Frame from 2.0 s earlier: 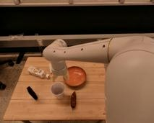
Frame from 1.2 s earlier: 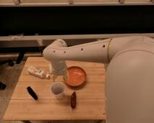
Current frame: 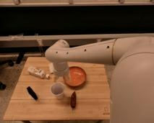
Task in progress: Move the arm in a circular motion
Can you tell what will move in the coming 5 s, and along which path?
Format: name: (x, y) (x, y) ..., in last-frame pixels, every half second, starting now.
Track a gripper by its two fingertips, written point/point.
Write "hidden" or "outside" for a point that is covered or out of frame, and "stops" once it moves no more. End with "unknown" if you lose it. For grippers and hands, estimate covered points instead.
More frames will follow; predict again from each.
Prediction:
robot's right gripper: (55, 81)/(70, 80) (57, 82)/(72, 81) (63, 82)/(78, 82) (68, 80)/(83, 81) (67, 80)/(83, 81) (69, 80)/(84, 81) (73, 79)/(88, 79) (75, 76)/(90, 76) (76, 73)/(90, 74) (78, 70)/(92, 71) (77, 65)/(90, 65)

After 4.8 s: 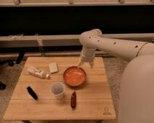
robot's right gripper: (78, 67)/(91, 67) (74, 63)/(87, 63) (69, 62)/(82, 60) (66, 61)/(79, 59) (63, 61)/(76, 59) (61, 63)/(73, 60) (59, 64)/(72, 60) (57, 66)/(70, 61) (55, 68)/(68, 63) (54, 69)/(67, 64) (54, 70)/(68, 65)

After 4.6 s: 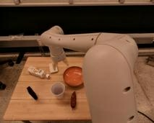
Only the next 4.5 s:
robot's right gripper: (54, 69)/(67, 64) (54, 70)/(68, 65) (56, 71)/(70, 66) (58, 72)/(72, 67) (58, 72)/(72, 67) (59, 72)/(73, 68) (59, 72)/(73, 68) (59, 73)/(74, 69) (64, 73)/(78, 70) (69, 74)/(84, 72)

